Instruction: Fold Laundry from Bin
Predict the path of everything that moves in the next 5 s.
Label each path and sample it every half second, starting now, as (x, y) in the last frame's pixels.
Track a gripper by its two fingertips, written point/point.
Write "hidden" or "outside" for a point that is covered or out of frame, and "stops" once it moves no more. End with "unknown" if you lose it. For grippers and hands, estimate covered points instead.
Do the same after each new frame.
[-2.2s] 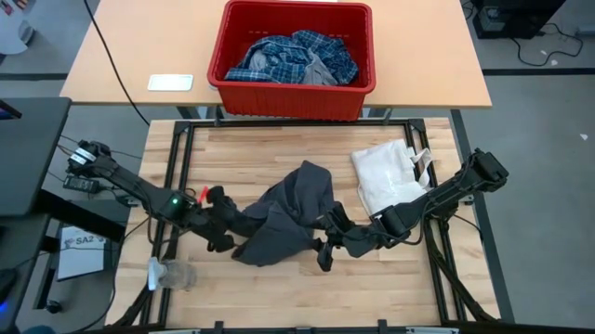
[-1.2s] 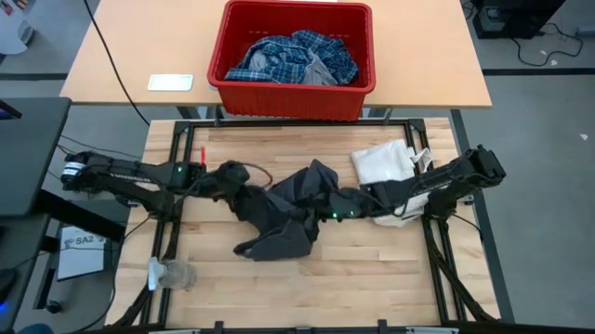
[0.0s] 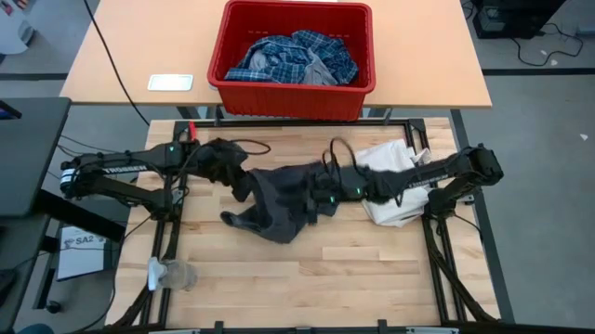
dark gray shorts: (284, 199) (285, 209) (287, 219) (291, 226) (294, 229) (293, 232) (292, 233) (292, 231) (292, 228) (295, 224) (297, 223)
robot's left gripper: (256, 184)/(257, 184) (281, 209)/(281, 209) (288, 230)/(288, 231) (289, 249)/(286, 254) (296, 239)/(293, 245) (307, 237)/(306, 243) (310, 235)/(310, 240) (311, 231)/(311, 236) (292, 222)/(293, 226) (257, 254)/(257, 257) (248, 268)/(244, 277)
robot's right gripper: (275, 202)/(277, 191) (296, 240)/(299, 228) (297, 234)/(300, 212) (299, 239)/(292, 219) (296, 244)/(288, 223) (315, 246)/(306, 225) (327, 254)/(312, 237) (318, 254)/(308, 245) (313, 231)/(313, 230) (320, 220)/(320, 219) (320, 223)/(320, 222)

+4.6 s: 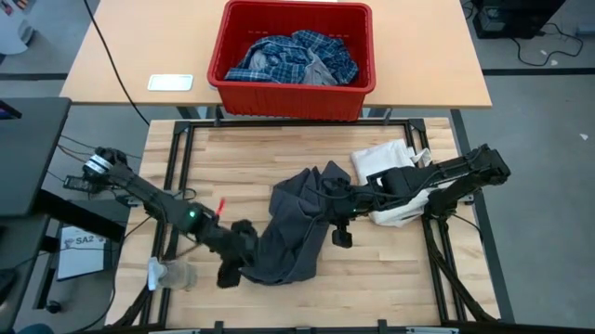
dark gray shorts: (297, 223) (297, 223) (301, 221) (305, 221) (297, 218) (289, 194) (287, 179) (291, 194) (292, 199) (294, 209) (297, 213)
robot's left gripper: (254, 265)/(253, 268) (246, 266)/(238, 280) (252, 253)/(241, 272) (255, 262)/(254, 263) (244, 225)/(244, 225) (221, 170)/(221, 171) (214, 158)/(214, 158) (221, 184)/(221, 185) (224, 184)/(224, 185) (230, 186)/(230, 187) (230, 187)/(231, 187)
robot's right gripper: (319, 220)/(319, 219) (320, 224)/(320, 223) (320, 221)/(320, 220) (325, 219)/(326, 219) (337, 205)/(338, 204) (361, 158)/(361, 158) (356, 160)/(356, 159) (360, 188)/(360, 187) (361, 196)/(361, 195) (362, 210)/(362, 209) (364, 216)/(364, 215)

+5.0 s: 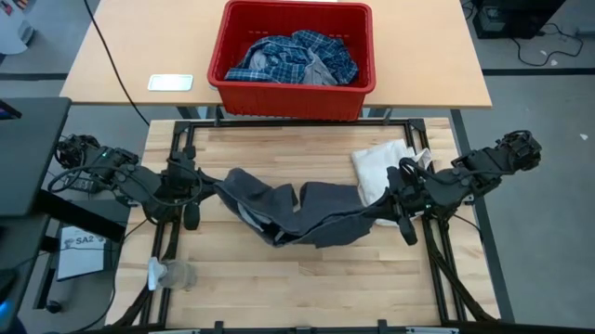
dark gray shorts: (297, 212) (298, 215) (298, 220) (298, 221) (305, 222) (311, 229) (314, 237) (314, 228) (313, 218) (312, 213) (311, 209)
robot's left gripper: (230, 187)/(231, 187) (237, 192)/(237, 193) (244, 192)/(244, 193) (277, 195)/(277, 195) (297, 207)/(297, 208) (300, 205)/(300, 206) (298, 203)/(298, 203) (300, 177)/(300, 178) (298, 148)/(298, 148) (295, 143)/(295, 144) (295, 144)/(295, 144)
robot's right gripper: (364, 215)/(364, 214) (365, 221)/(364, 220) (360, 220)/(360, 219) (324, 229)/(323, 228) (308, 215)/(307, 210) (314, 208)/(314, 195) (364, 277)/(359, 264) (344, 300)/(339, 280) (314, 292)/(313, 272) (289, 291)/(289, 271) (286, 261)/(288, 255)

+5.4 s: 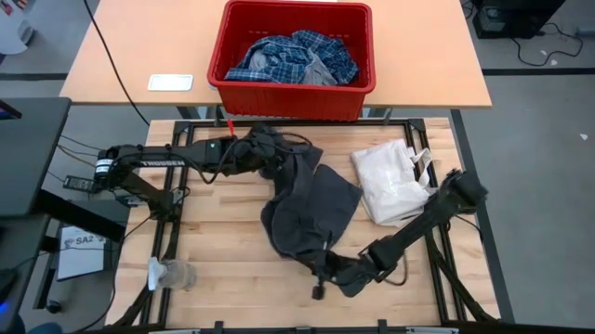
dark gray shorts: (309, 205) (308, 225) (308, 244) (310, 246) (310, 245) (311, 245) (312, 247) (318, 254) (335, 273) stops
robot's left gripper: (293, 152)/(293, 152) (303, 215)/(303, 216) (313, 227)/(313, 228) (316, 229)/(316, 230) (320, 229)/(319, 229) (323, 228)/(322, 229) (327, 227)/(323, 237) (329, 227)/(324, 237) (324, 219)/(321, 230) (320, 228)/(318, 237) (318, 231)/(316, 241)
robot's right gripper: (296, 259)/(296, 258) (323, 242)/(323, 242) (318, 234)/(318, 234) (317, 227)/(315, 218) (317, 229)/(311, 212) (318, 229)/(314, 220) (320, 232)/(317, 226) (324, 243)/(317, 230) (330, 232)/(328, 217) (361, 274)/(358, 260) (371, 299)/(367, 284)

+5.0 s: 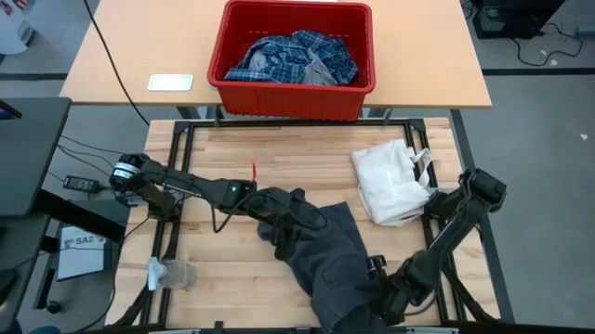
dark gray shorts: (335, 269) (327, 267) (323, 258) (319, 249) (316, 242) (312, 237) (302, 225) (302, 225) (302, 225) (308, 232) (313, 241)
robot's left gripper: (318, 230)/(317, 240) (309, 230)/(308, 240) (316, 252)/(314, 263) (318, 224)/(320, 233) (318, 229)/(317, 235) (303, 209)/(303, 209) (295, 200)/(295, 201) (293, 202)/(293, 202) (295, 216)/(295, 216) (305, 240)/(305, 240) (309, 237)/(309, 237)
robot's right gripper: (372, 300)/(368, 286) (353, 285)/(353, 284) (334, 284)/(334, 283) (321, 240)/(321, 239) (322, 235)/(322, 234) (333, 252)/(333, 241) (323, 304)/(320, 289) (313, 310)/(309, 296) (307, 280)/(307, 279) (321, 242)/(321, 241) (334, 244)/(335, 243)

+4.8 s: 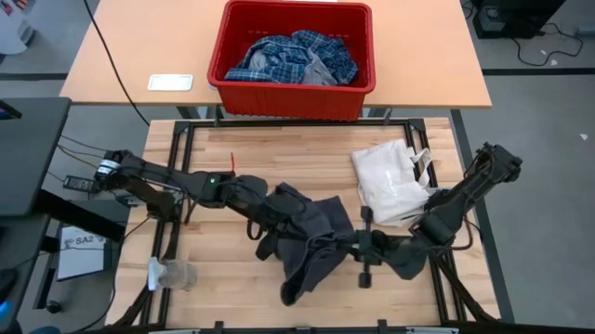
dark gray shorts: (312, 239) (315, 244) (311, 245) (307, 245) (306, 238) (307, 230) (315, 213) (325, 187) (329, 186) (332, 195) (329, 194)
robot's left gripper: (309, 238)/(308, 238) (307, 242)/(307, 243) (307, 246)/(307, 246) (307, 244)/(306, 245) (306, 240)/(306, 242) (307, 223)/(306, 231) (285, 224)/(284, 237) (289, 198)/(294, 216) (292, 176)/(298, 195) (305, 170)/(307, 194) (308, 175)/(309, 188)
robot's right gripper: (331, 243)/(331, 242) (335, 239)/(336, 236) (321, 243)/(320, 226) (310, 253)/(307, 234) (307, 241)/(307, 240) (316, 227)/(317, 226) (339, 203)/(339, 202) (352, 169)/(352, 168) (351, 176)/(351, 175) (364, 172)/(364, 171) (353, 167)/(353, 166)

